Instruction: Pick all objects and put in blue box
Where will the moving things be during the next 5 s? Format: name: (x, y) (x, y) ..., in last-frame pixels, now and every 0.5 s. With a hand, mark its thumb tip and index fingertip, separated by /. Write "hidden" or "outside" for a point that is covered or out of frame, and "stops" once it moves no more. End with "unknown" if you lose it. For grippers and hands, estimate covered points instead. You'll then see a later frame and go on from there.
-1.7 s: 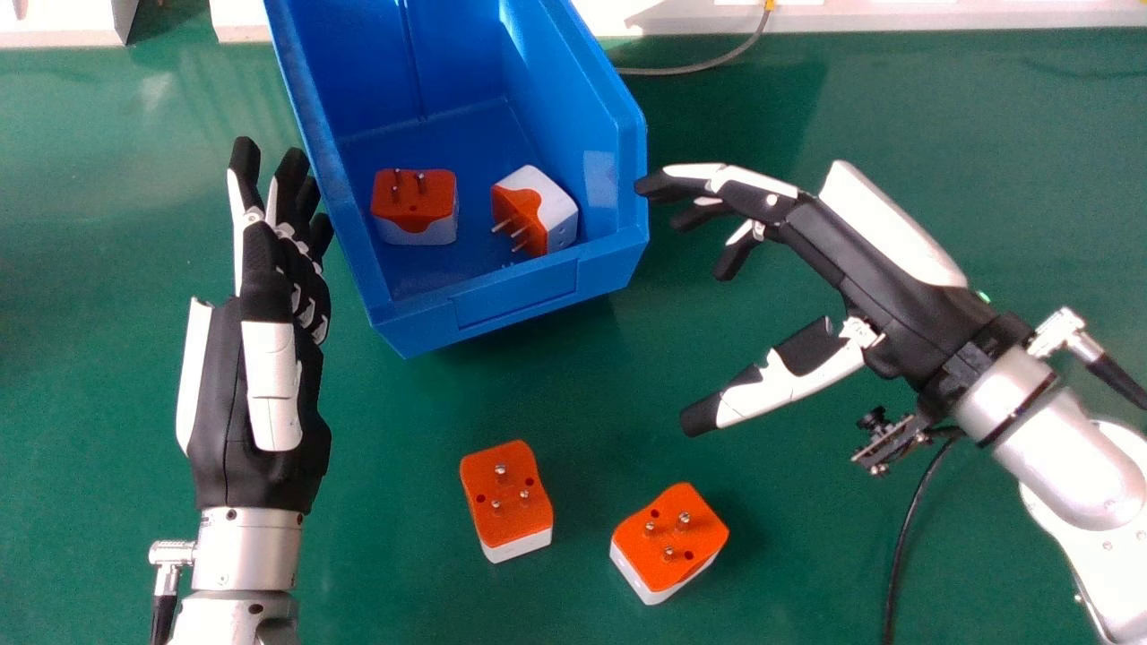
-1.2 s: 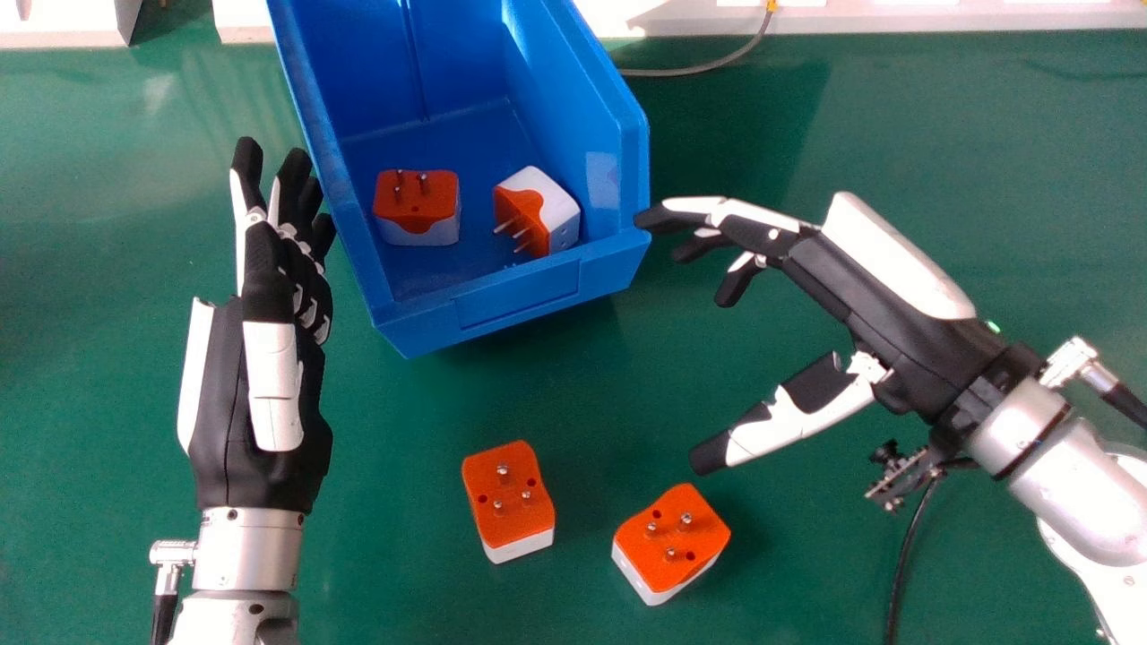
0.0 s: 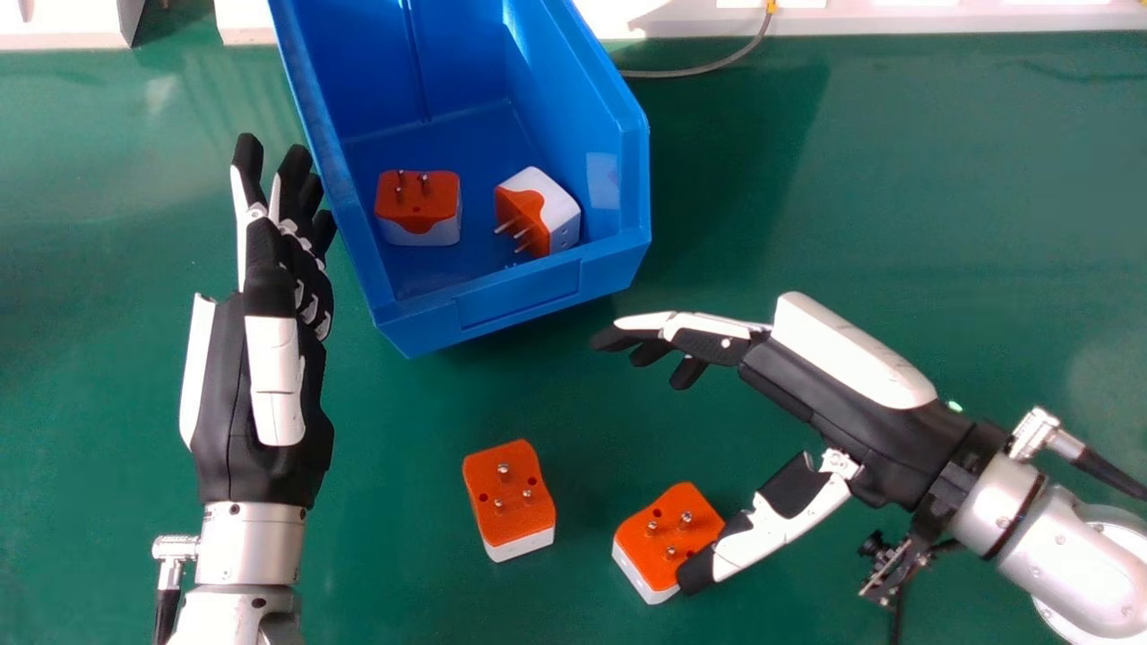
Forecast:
orange and white plug adapter: (670, 543) (670, 543) (670, 543) (670, 543) (668, 532) (665, 521) (642, 496) stops
right robot hand: (681, 580)/(595, 342) (681, 612)/(584, 376) (683, 643)/(573, 426) (686, 643)/(568, 441) (685, 643)/(578, 437) (683, 643)/(588, 434) (683, 631)/(584, 423) (663, 631)/(570, 430) (645, 577)/(576, 408) (630, 556)/(597, 450) (629, 548)/(604, 459)

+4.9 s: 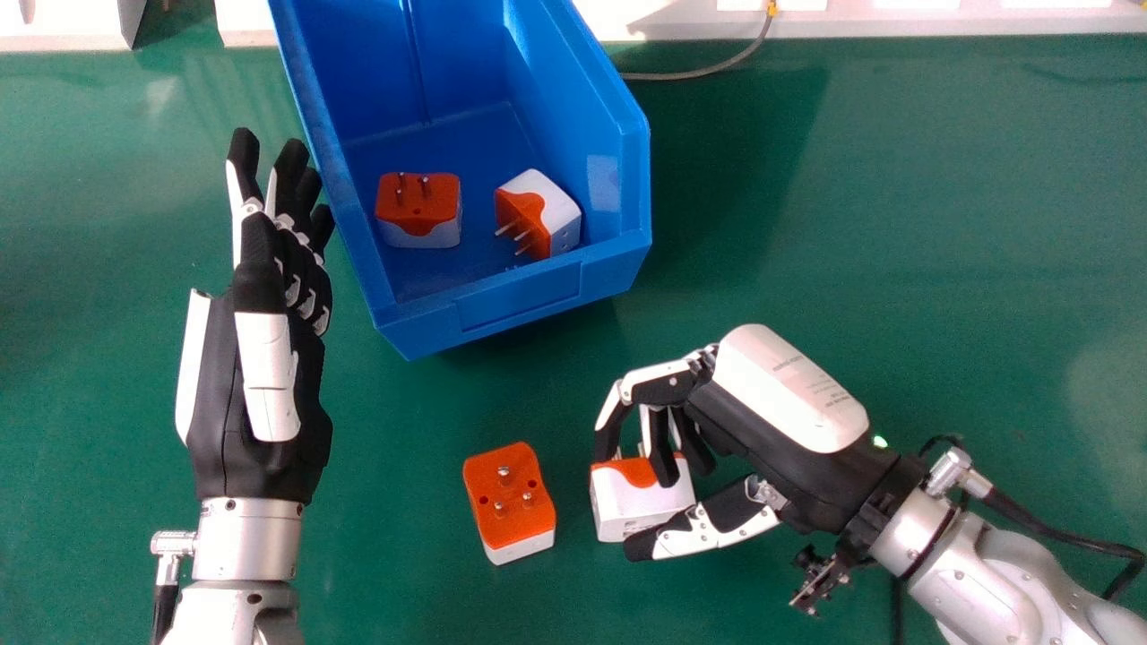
orange and white plug adapter: (642, 496) (632, 490) (592, 466) (585, 467) stops
right robot hand: (629, 550)/(604, 459) (636, 545)/(608, 450) (665, 554)/(611, 411) (666, 565)/(593, 387) (664, 563)/(578, 365) (658, 553)/(566, 343) (653, 542)/(553, 321) (646, 548)/(544, 328) (622, 561)/(518, 352) (601, 572)/(494, 372) (601, 577)/(493, 385)

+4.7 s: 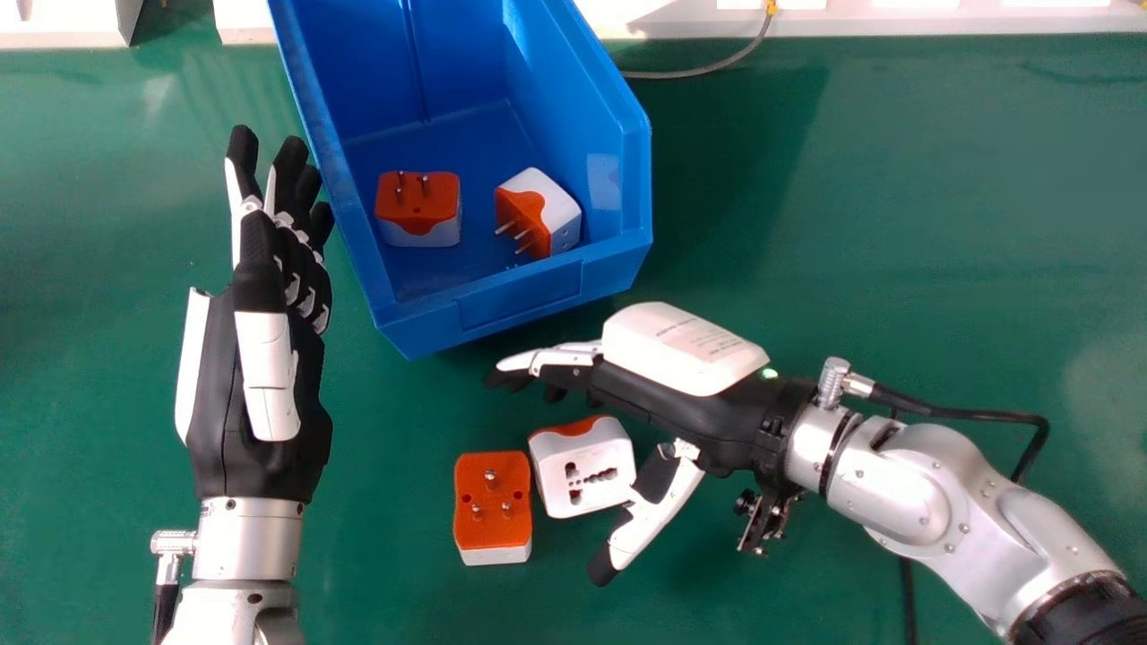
orange and white plug adapter: (582, 468) (582, 468) (582, 468) (582, 468) (582, 468) (582, 468) (582, 468) (582, 463) (581, 456) (591, 452) (609, 450)
right robot hand: (597, 577)/(489, 380) (604, 577)/(495, 389) (604, 577)/(496, 394) (598, 565)/(490, 388) (591, 553)/(481, 379) (585, 550)/(477, 377) (579, 547)/(473, 373) (579, 539)/(483, 384) (583, 528)/(503, 407) (590, 524)/(521, 420) (600, 526)/(538, 427)

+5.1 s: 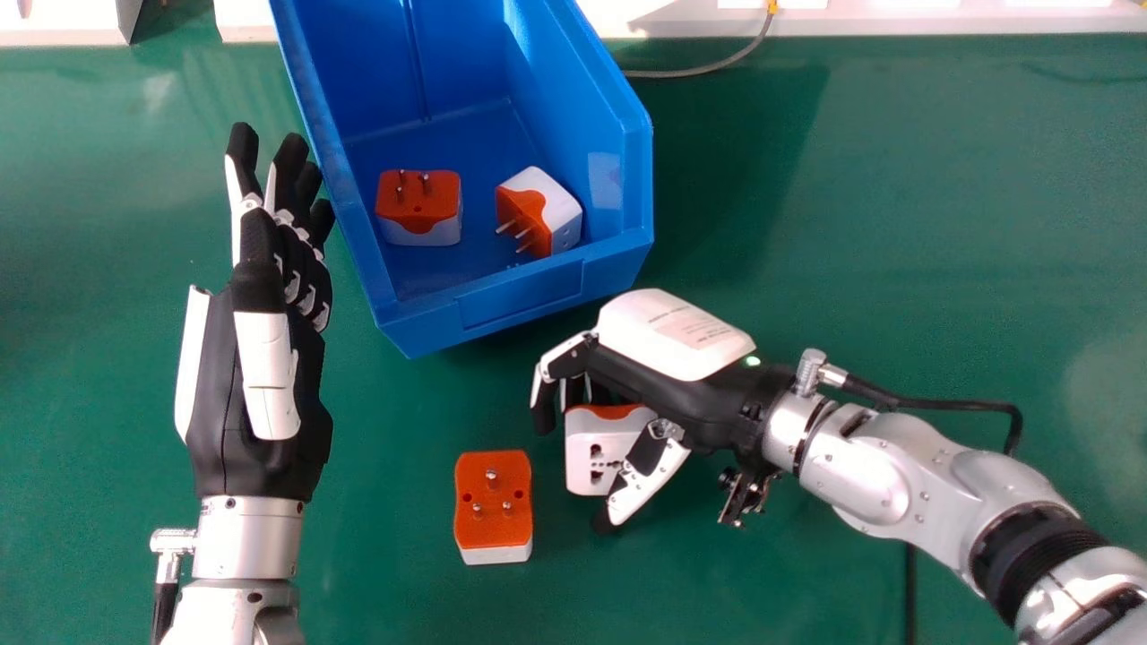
orange and white plug adapter: (613, 450) (619, 388) (609, 299) (574, 203) (535, 111) (509, 34) (486, 42) (455, 91) (447, 156) (454, 236) (455, 229)
orange and white plug adapter: (418, 206) (418, 206) (418, 206) (418, 206) (418, 206) (418, 206) (418, 206) (418, 206) (418, 204) (420, 190) (421, 183)
right robot hand: (602, 527)/(541, 428) (605, 472)/(548, 369) (592, 388)/(527, 278) (551, 295)/(490, 178) (506, 204)/(456, 80) (477, 124)/(434, 8) (460, 128)/(419, 20) (439, 174)/(397, 64) (437, 202)/(384, 89) (444, 218)/(363, 63) (460, 209)/(377, 27)

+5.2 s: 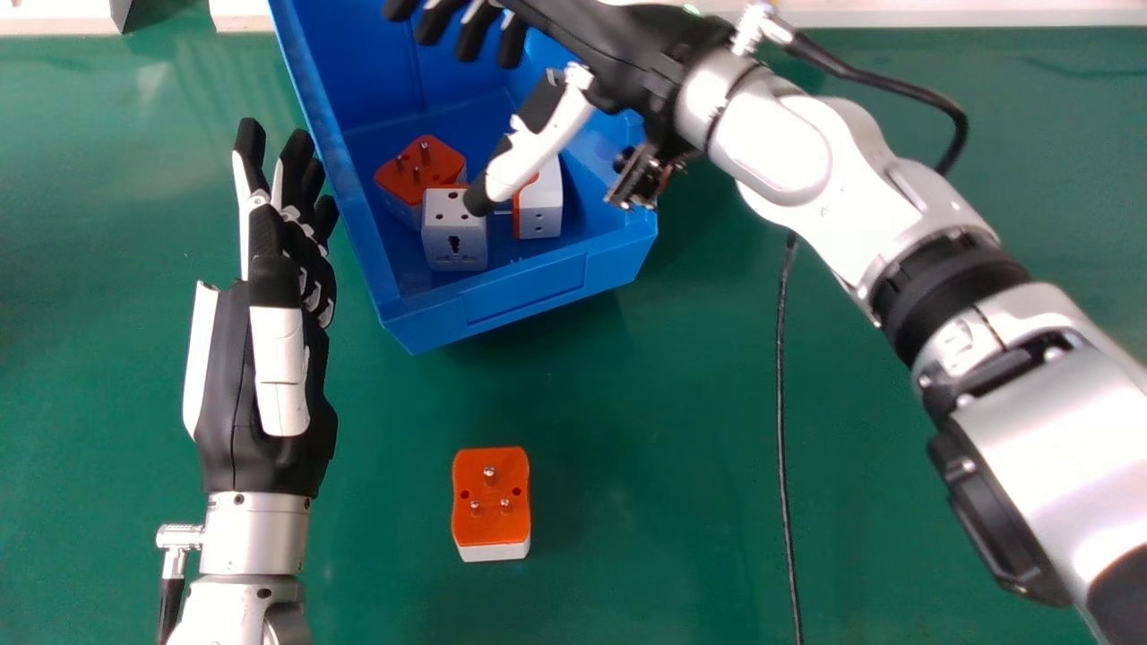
right robot hand: (471, 204)/(393, 13) (527, 251)/(448, 52) (577, 326)/(507, 127) (604, 389)/(541, 191) (603, 469)/(540, 275) (582, 526)/(513, 333) (563, 554)/(484, 360) (554, 562)/(471, 370) (544, 566)/(457, 377) (530, 576)/(431, 391) (517, 586)/(405, 405)

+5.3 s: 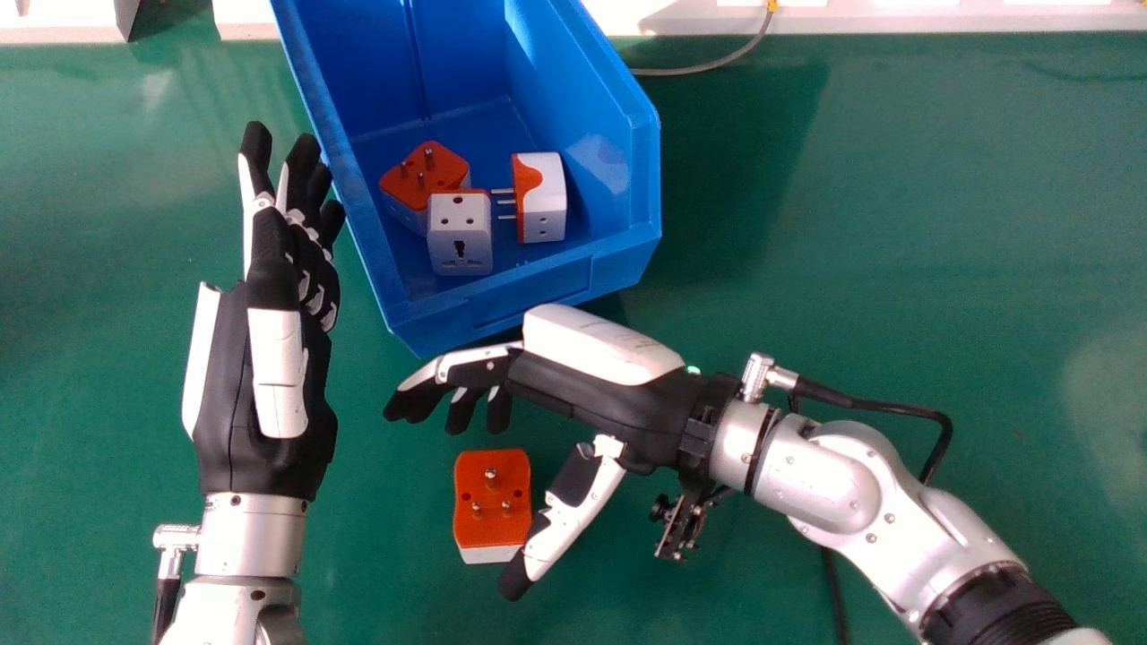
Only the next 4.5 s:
right robot hand: (509, 591)/(389, 414) (515, 599)/(394, 424) (521, 606)/(399, 433) (527, 609)/(403, 439) (527, 604)/(403, 435) (530, 606)/(410, 439) (529, 615)/(409, 446) (525, 606)/(409, 439) (518, 579)/(418, 435) (516, 584)/(419, 443)

